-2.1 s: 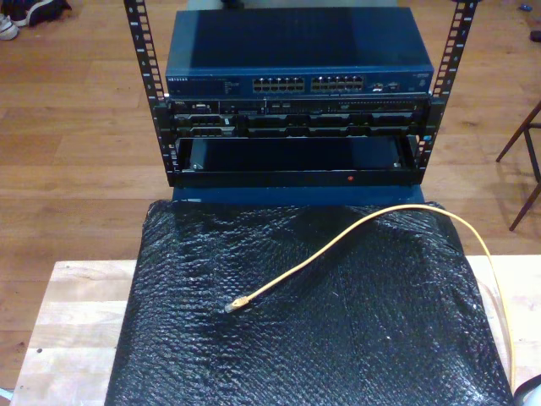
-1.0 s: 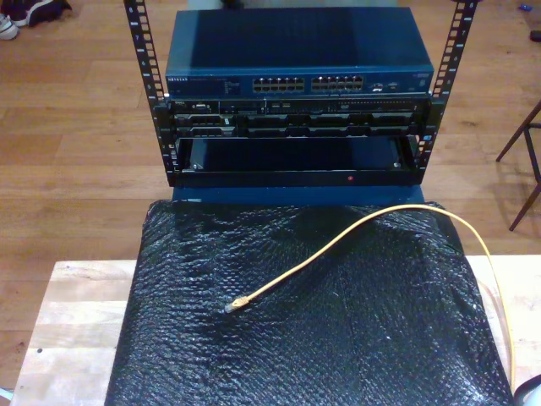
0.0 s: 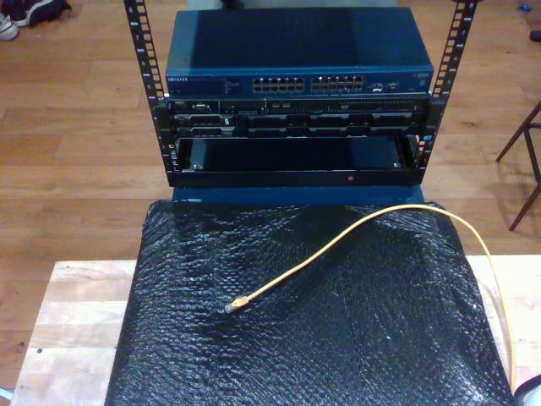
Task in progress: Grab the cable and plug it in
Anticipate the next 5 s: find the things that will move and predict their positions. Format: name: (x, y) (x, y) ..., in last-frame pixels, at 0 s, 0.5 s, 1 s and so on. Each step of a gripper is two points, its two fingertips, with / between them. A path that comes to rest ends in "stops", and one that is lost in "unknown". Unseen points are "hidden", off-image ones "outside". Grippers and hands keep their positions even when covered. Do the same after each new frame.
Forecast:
robot's left gripper: outside outside outside outside outside outside outside outside outside (52, 388)/outside (68, 377)/outside
robot's right gripper: outside outside outside outside outside outside outside outside outside outside (533, 218)/(519, 164)

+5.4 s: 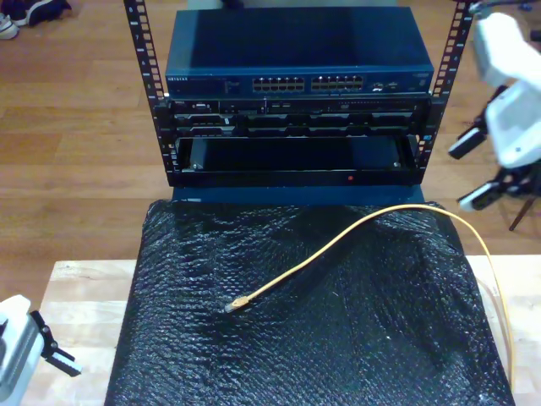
robot's left gripper: (72, 374)/outside (90, 366)/outside (90, 363)/outside (90, 365)/outside stops
robot's right gripper: (476, 206)/(465, 156) (398, 224)/(385, 176) (319, 262)/(305, 213) (280, 309)/(265, 263) (272, 324)/(256, 278) (269, 321)/(256, 283) (258, 311)/(248, 283) (255, 310)/(246, 285) (256, 310)/(249, 289) stops

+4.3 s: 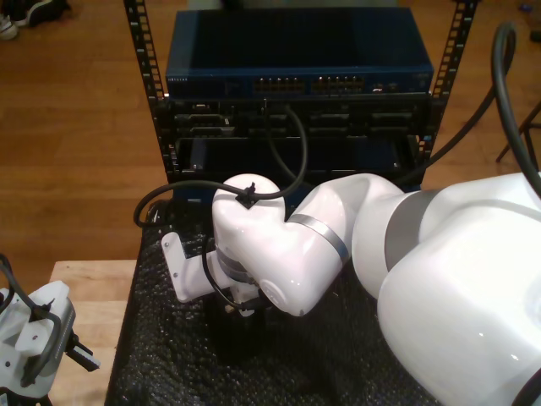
yellow ethernet cable: (406, 206) (406, 206) (406, 206) (412, 207) (435, 212) (466, 223) (475, 236) (477, 246) (475, 249) (473, 250) (470, 249)
robot's left gripper: (92, 368)/outside (92, 368)/outside (92, 368)/outside (92, 368)/outside (91, 362)/outside (129, 288)/(113, 344) (205, 241)/(195, 294) (260, 213)/(251, 263) (295, 190)/(288, 238) (320, 181)/(312, 232) (329, 189)/(321, 235)
robot's right gripper: (254, 306)/(248, 289) (255, 307)/(250, 292) (254, 304)/(251, 295) (253, 298)/(251, 291) (297, 266)/(296, 259) (321, 252)/(320, 244) (356, 238)/(357, 231) (372, 233)/(372, 225) (374, 220)/(374, 212) (370, 220)/(371, 212) (365, 216)/(366, 208)

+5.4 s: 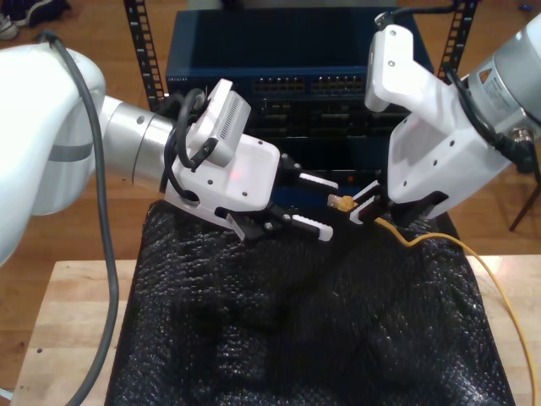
yellow ethernet cable: (469, 249) (468, 249) (468, 248) (468, 248) (467, 248) (467, 250) (463, 250) (449, 246) (438, 243) (432, 244) (427, 246)
robot's left gripper: (330, 198)/(324, 234) (331, 202)/(327, 230) (332, 204)/(328, 225) (331, 205)/(329, 223) (333, 211)/(332, 218) (334, 212)/(333, 219) (331, 211)/(330, 217) (305, 193)/(304, 198) (289, 181)/(287, 185) (290, 173)/(287, 175) (275, 173)/(270, 174)
robot's right gripper: (364, 216)/(365, 208) (362, 217)/(363, 209) (361, 219)/(362, 211) (361, 218)/(361, 210) (360, 219)/(361, 211) (361, 219)/(362, 206) (369, 224)/(373, 167) (374, 218)/(371, 151) (386, 187)/(379, 110) (346, 188)/(330, 104) (354, 187)/(339, 95)

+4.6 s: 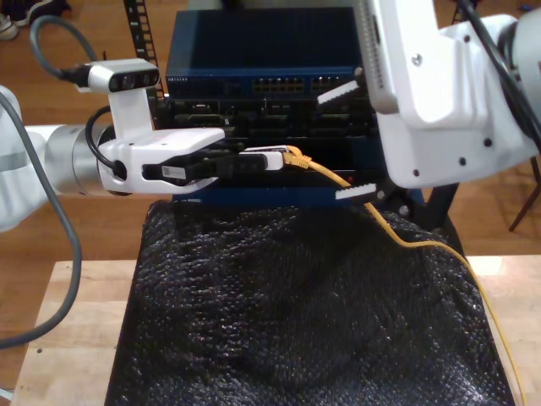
yellow ethernet cable: (431, 244) (426, 247) (422, 251) (418, 250) (417, 250) (416, 250) (416, 250) (416, 251) (417, 251) (420, 246) (424, 242)
robot's left gripper: (281, 165)/(278, 167) (273, 171)/(268, 171) (267, 169)/(261, 170) (264, 171)/(258, 172) (262, 173)/(256, 173) (261, 168)/(255, 169) (262, 169)/(255, 170) stops
robot's right gripper: (349, 190)/(333, 105) (349, 186)/(333, 91) (311, 198)/(292, 104) (305, 178)/(294, 115) (299, 180)/(289, 127) (295, 179)/(286, 133) (292, 175)/(285, 139) (291, 174)/(285, 140) (283, 174)/(278, 144) stops

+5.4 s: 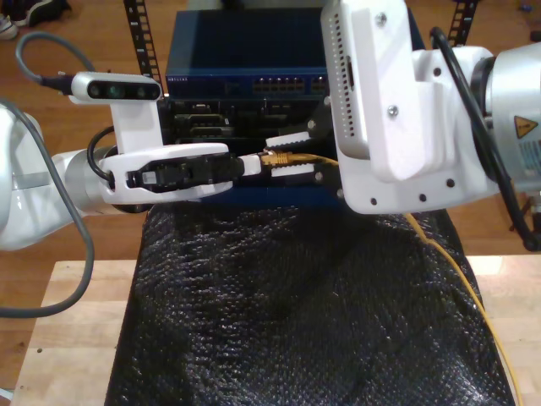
yellow ethernet cable: (427, 241) (429, 241) (430, 238) (438, 234) (472, 237) (488, 231) (480, 221) (478, 230) (478, 232) stops
robot's left gripper: (264, 173)/(257, 174) (264, 173)/(257, 174) (277, 169)/(227, 175) (221, 130)/(188, 137) (198, 169)/(176, 182) (165, 224)/(144, 251) (101, 267)/(73, 311) outside outside outside outside
robot's right gripper: (285, 169)/(281, 148) (284, 164)/(282, 151) (284, 163)/(282, 150) (306, 133)/(305, 122) (385, 112)/(386, 103) (397, 158)/(398, 150) (404, 206)/(404, 198) (409, 214)/(409, 206) (410, 220)/(410, 213) (412, 225)/(412, 217) (419, 230)/(419, 222)

